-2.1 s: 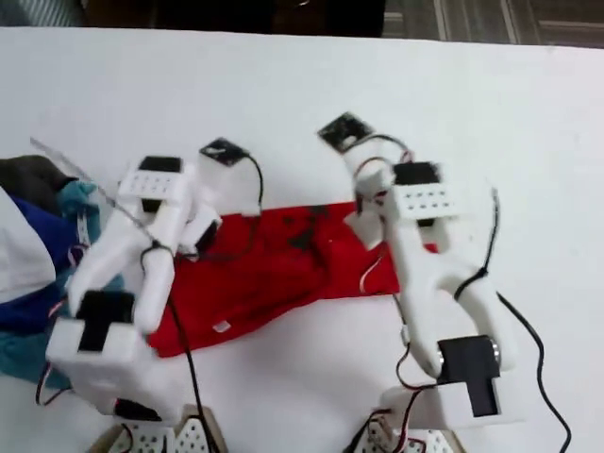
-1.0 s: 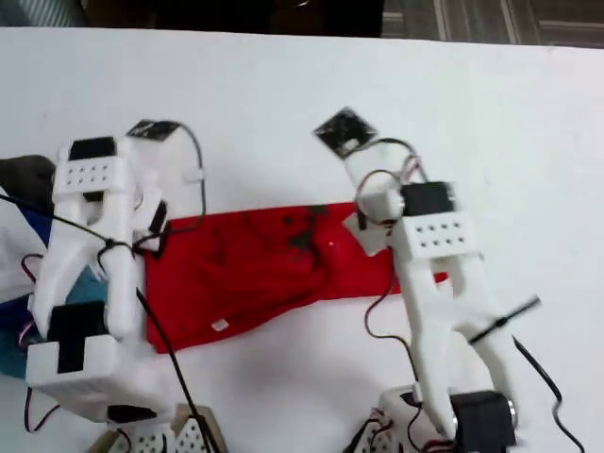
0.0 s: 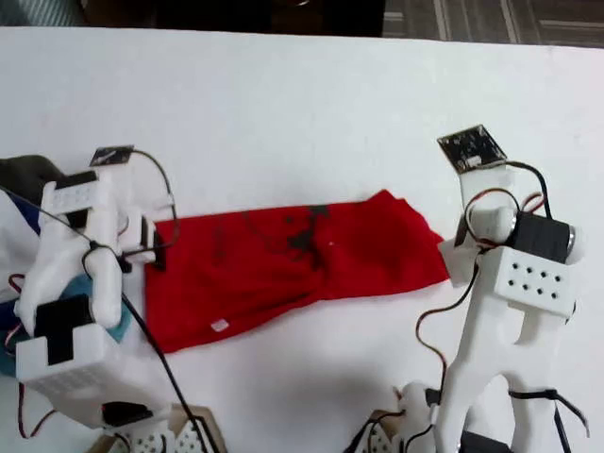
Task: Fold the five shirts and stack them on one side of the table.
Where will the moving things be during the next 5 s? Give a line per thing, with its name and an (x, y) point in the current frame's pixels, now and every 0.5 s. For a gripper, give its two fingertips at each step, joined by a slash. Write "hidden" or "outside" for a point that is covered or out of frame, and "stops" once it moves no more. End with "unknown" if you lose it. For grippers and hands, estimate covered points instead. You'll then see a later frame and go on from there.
red shirt: (281, 264) (281, 264) (279, 262) (286, 254) (304, 249) (323, 245) (343, 247) stops
left gripper: (168, 271)/(137, 274) (170, 271)/(152, 273) (165, 261)/(156, 262) (188, 238)/(180, 238) (242, 227)/(234, 225) (302, 221)/(295, 216) (375, 232)/(368, 226) (382, 234)/(375, 227) (360, 223)/(352, 217) (338, 211)/(330, 207) (328, 204)/(319, 201)
right gripper: (444, 275)/(461, 277) (450, 277)/(467, 281) (461, 287)/(477, 292) (474, 309)/(489, 316) (480, 329)/(493, 337) (485, 345)/(496, 353) stops

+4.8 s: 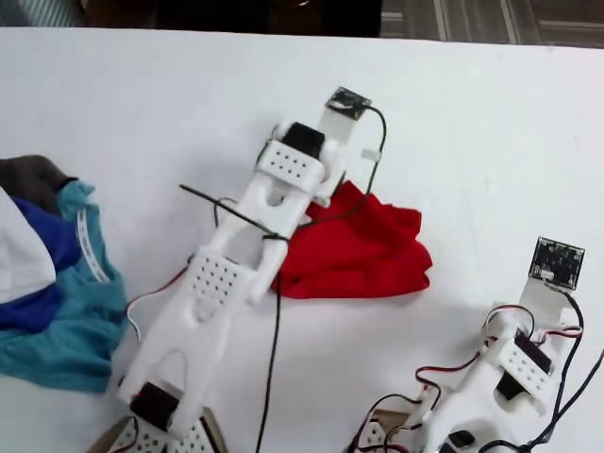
red shirt: (345, 244) (345, 244) (345, 245) (345, 246) (345, 246) (345, 246) (345, 247) (345, 247) (345, 247) (351, 254) (359, 261)
left gripper: (325, 205)/(316, 201) (332, 204)/(324, 200) (349, 220)/(342, 215) (376, 237)/(369, 231) (335, 218)/(327, 214) (329, 224)/(320, 220) (359, 256)/(352, 250) (346, 223)/(338, 218) (330, 230)/(322, 225) (348, 246)/(341, 240) (375, 260)/(368, 254)

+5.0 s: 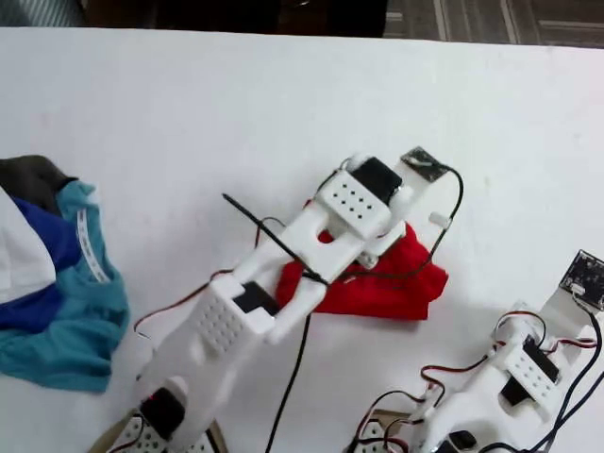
red shirt: (359, 261) (359, 261) (359, 261) (359, 261) (359, 262) (359, 264) (359, 265) (360, 266) (360, 273) (359, 283) (356, 283)
left gripper: (375, 260)/(368, 254) (376, 255)/(369, 248) (361, 237)/(354, 231) (384, 280)/(377, 274) (396, 280)/(391, 274) (401, 294)/(395, 287) (406, 307)/(400, 300) (390, 291)/(385, 285) (390, 315)/(384, 308) (386, 315)/(379, 308) (347, 272)/(337, 266)
right gripper: (494, 347)/(504, 357) (494, 347)/(504, 357) (494, 347)/(504, 357) (494, 347)/(504, 357) (494, 347)/(504, 357) (494, 347)/(504, 357) (494, 347)/(504, 357) (494, 347)/(504, 357) (494, 347)/(504, 357) (488, 342)/(499, 351) (461, 316)/(474, 322)

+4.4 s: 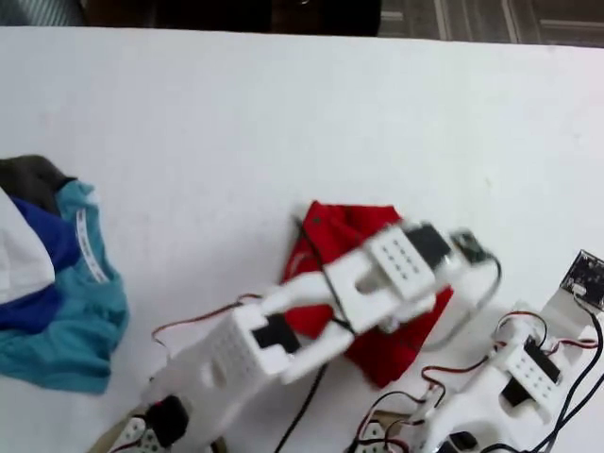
red shirt: (360, 283) (357, 283) (354, 283) (351, 283) (351, 283) (351, 283) (351, 280) (356, 266) (358, 258) stops
left gripper: (394, 324)/(388, 316) (355, 281)/(346, 274) (316, 238)/(304, 232) (276, 202)/(260, 196) (238, 192)/(222, 189) (235, 191)/(220, 188) (234, 191)/(220, 188) (234, 191)/(220, 188) (227, 193)/(213, 190) (203, 198)/(189, 195) (170, 203)/(154, 202)
right gripper: (494, 347)/(504, 357) (467, 321)/(479, 327) (440, 295)/(454, 298) (418, 275)/(434, 275) (417, 278)/(431, 276) (409, 285)/(423, 281) (410, 273)/(423, 270) (408, 245)/(422, 242) (410, 225)/(424, 222) (388, 235)/(402, 231) (350, 263)/(363, 258)

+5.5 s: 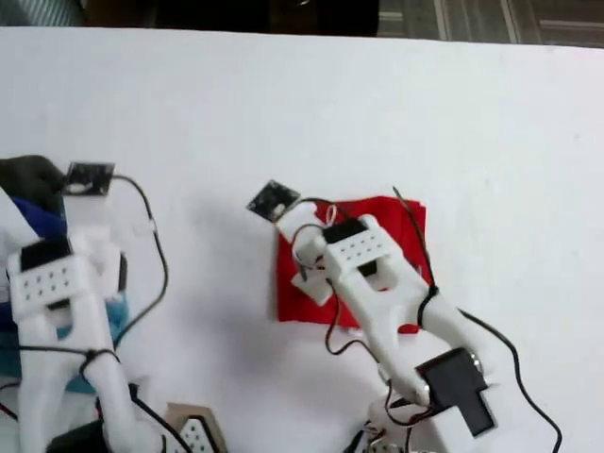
red shirt: (351, 263) (351, 263) (351, 263) (351, 262) (369, 245) (413, 210) (456, 174) (485, 152) (487, 152) stops
left gripper: (131, 290)/(116, 294) (143, 306)/(129, 310) stops
right gripper: (319, 301)/(331, 293) (361, 259)/(377, 254) (363, 250)/(389, 246) (365, 243)/(392, 240) (384, 231)/(402, 229) (428, 204)/(442, 204) (471, 177)/(482, 178) (499, 160)/(508, 162) (505, 156)/(516, 158) (486, 152)/(505, 156) (455, 144)/(475, 148)

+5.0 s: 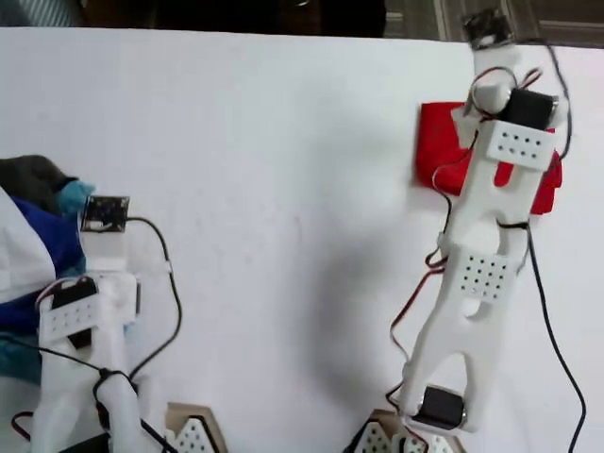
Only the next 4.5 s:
blue and white shirt: (30, 261) (30, 261) (30, 261) (30, 261) (30, 261) (30, 261) (30, 261) (30, 260) (35, 255) (57, 255)
left gripper: (145, 309)/(131, 313) (145, 309)/(131, 313) (145, 309)/(131, 313) (111, 294)/(92, 308) (77, 280)/(54, 303) (50, 269)/(24, 298) (48, 275)/(33, 292) (46, 273)/(40, 279) (54, 236)/(47, 241) (89, 213)/(80, 217)
right gripper: (455, 144)/(475, 148) (434, 155)/(457, 158) (379, 293)/(397, 293) (381, 305)/(398, 305) (383, 317)/(398, 316) (384, 327)/(398, 325) stops

